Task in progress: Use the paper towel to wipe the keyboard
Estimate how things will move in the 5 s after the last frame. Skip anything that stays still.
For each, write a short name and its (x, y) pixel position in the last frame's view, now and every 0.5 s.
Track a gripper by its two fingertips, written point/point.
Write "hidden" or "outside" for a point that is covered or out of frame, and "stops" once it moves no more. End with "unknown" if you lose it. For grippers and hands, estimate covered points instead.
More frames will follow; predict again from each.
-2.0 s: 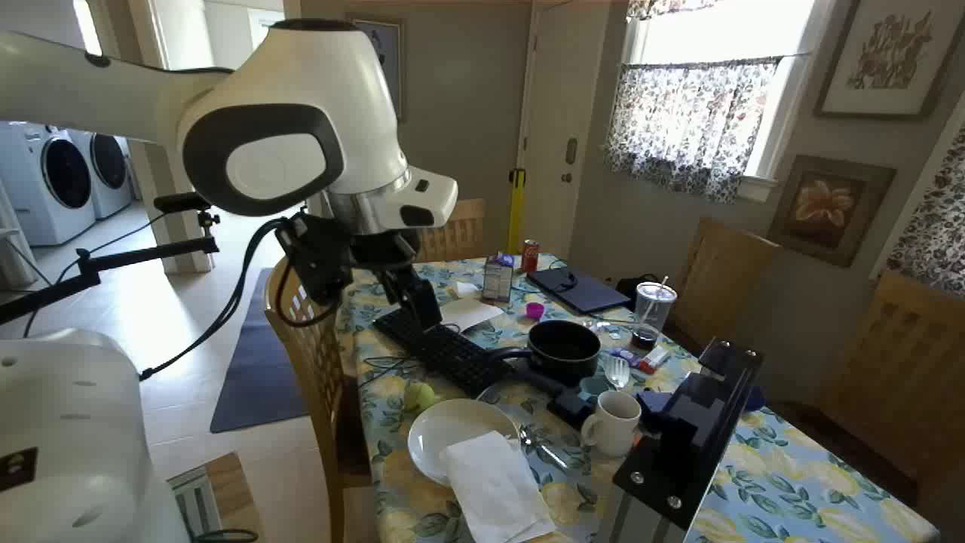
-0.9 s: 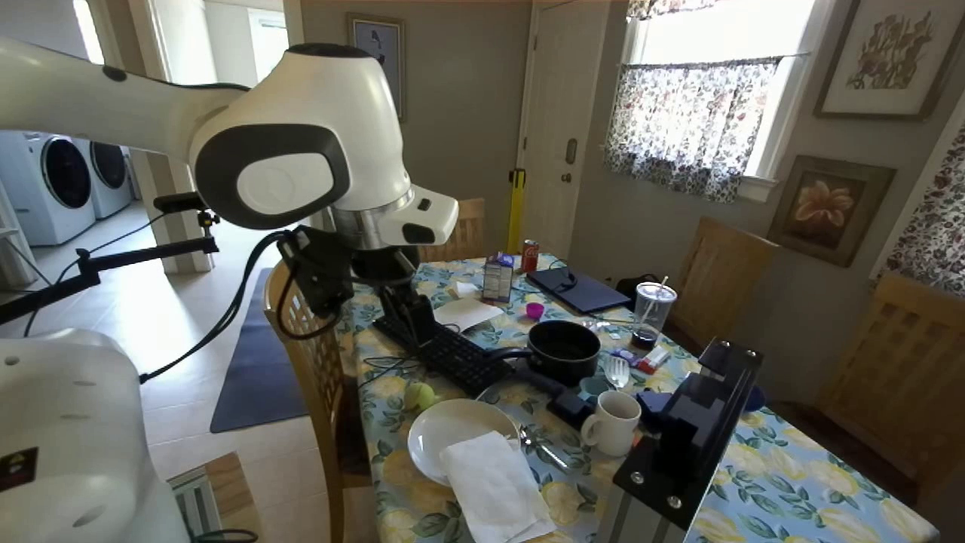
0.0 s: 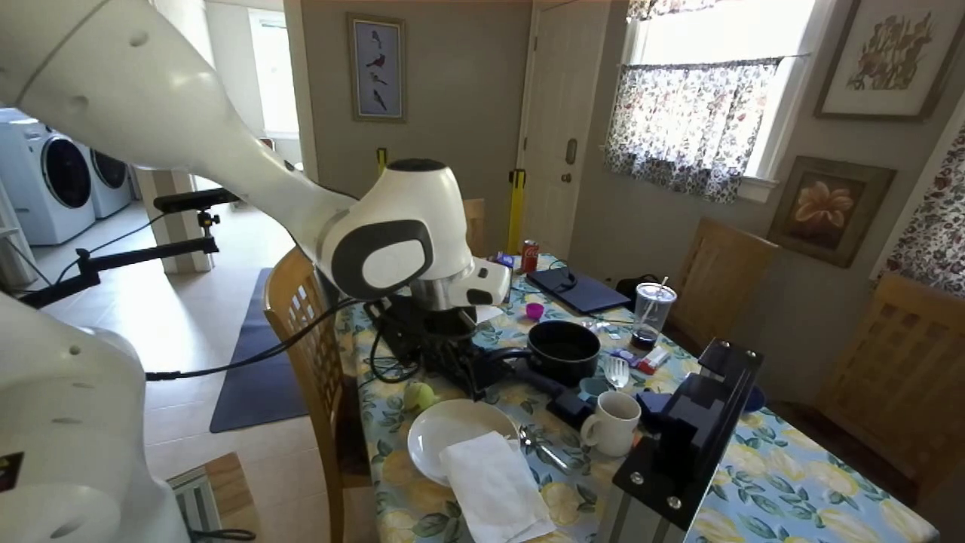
gripper: (479, 394)/(452, 364) (489, 431)/(464, 400) (492, 442)/(469, 410) (498, 441)/(476, 410) (505, 442)/(485, 411) (503, 443)/(492, 424) (501, 442)/(490, 424) (503, 446)/(481, 422) (502, 452)/(481, 434) (507, 455)/(488, 440) (507, 453)/(495, 443)

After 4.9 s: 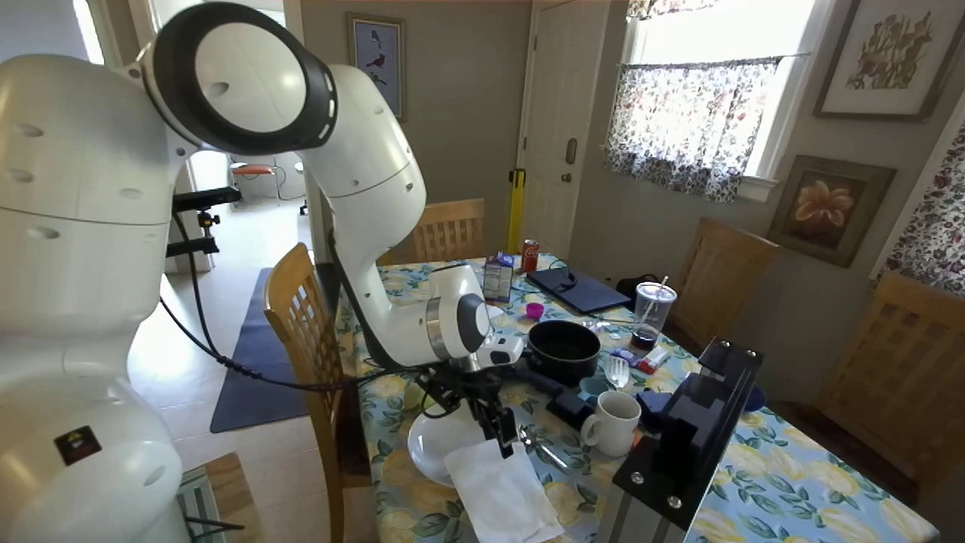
white paper towel: (502, 493) (502, 493) (495, 460) (487, 420) (478, 379) (479, 351) (472, 336) (458, 339) (451, 341) stops
gripper: (508, 453)/(493, 441) (505, 453)/(496, 445) (500, 444)/(499, 443) (498, 402)/(497, 402) (480, 340)/(479, 340) (476, 307)/(475, 307) (464, 310)/(463, 310) (445, 323)/(445, 323) (438, 327)/(438, 327) stops

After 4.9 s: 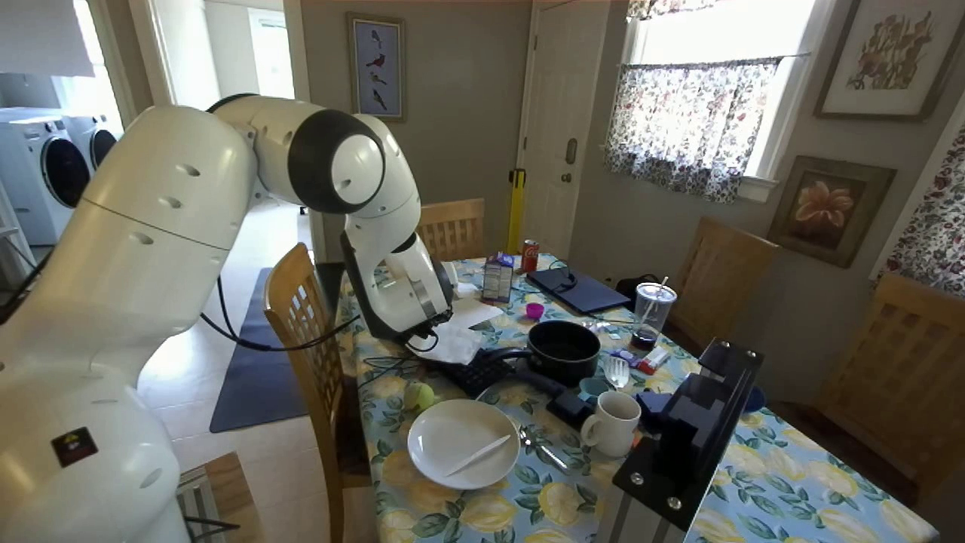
white paper towel: (445, 342) (436, 337) (438, 344) (439, 351) (435, 350) (426, 344) (419, 335) (419, 332) (430, 342) (440, 354) (440, 359)
gripper: (436, 323)/(435, 322) (423, 318)/(422, 318) (430, 326)/(430, 326) (442, 337)/(441, 337) (443, 338)/(443, 338) (430, 333)/(430, 333) (422, 324)/(422, 323) (422, 323)/(422, 323) (431, 330)/(431, 330) (444, 342)/(444, 342) (448, 349)/(447, 349)

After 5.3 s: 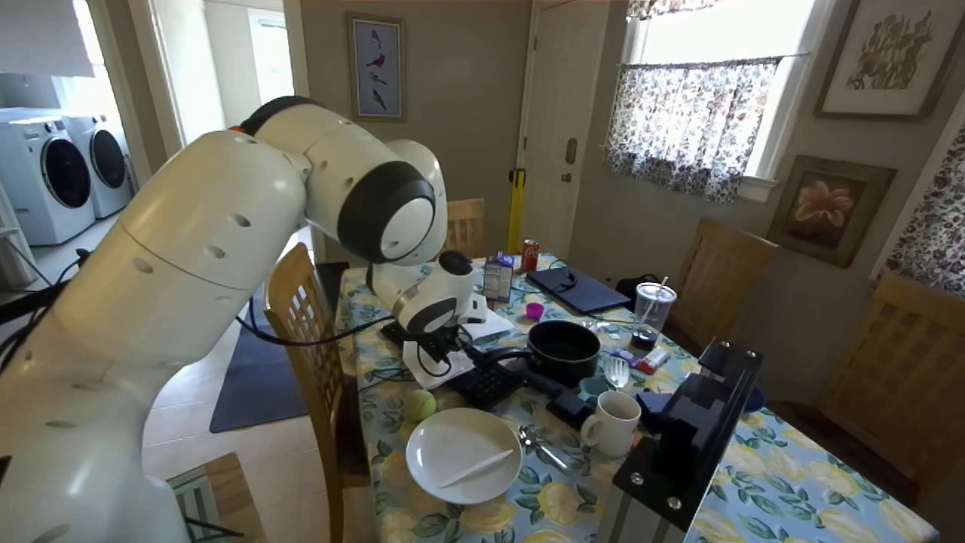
white paper towel: (437, 360) (429, 355) (423, 346) (415, 337) (413, 333) (422, 336) (434, 344) (447, 353) (454, 362) (462, 350) (474, 335)
gripper: (441, 348)/(441, 347) (434, 342)/(434, 342) (426, 334)/(426, 334) (414, 328)/(414, 328) (413, 325)/(413, 325) (424, 328)/(424, 328) (438, 333)/(438, 333) (453, 341)/(453, 341) (459, 350)/(458, 350) (456, 327)/(456, 327) (480, 312)/(480, 312)

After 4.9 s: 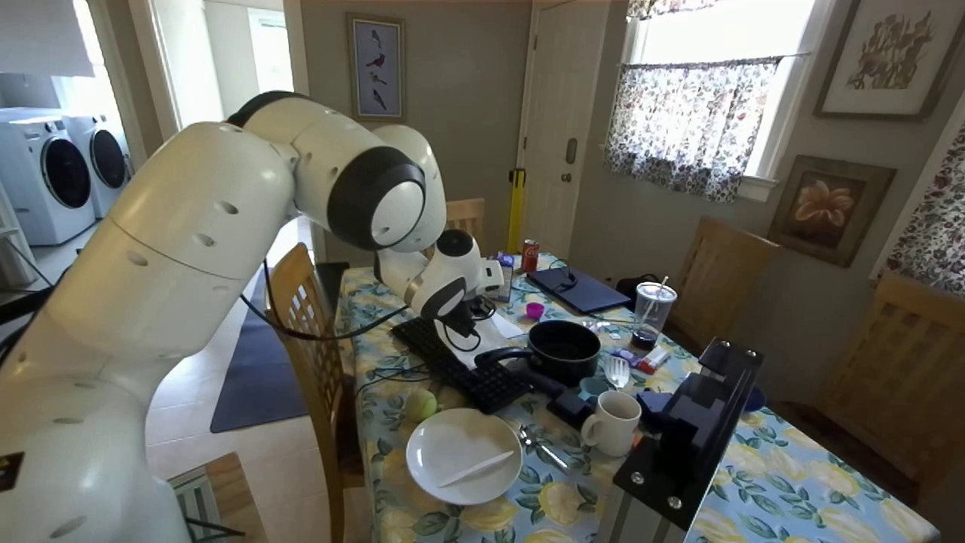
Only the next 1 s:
gripper: (471, 314)/(471, 314) (490, 309)/(489, 308) (478, 296)/(460, 293)

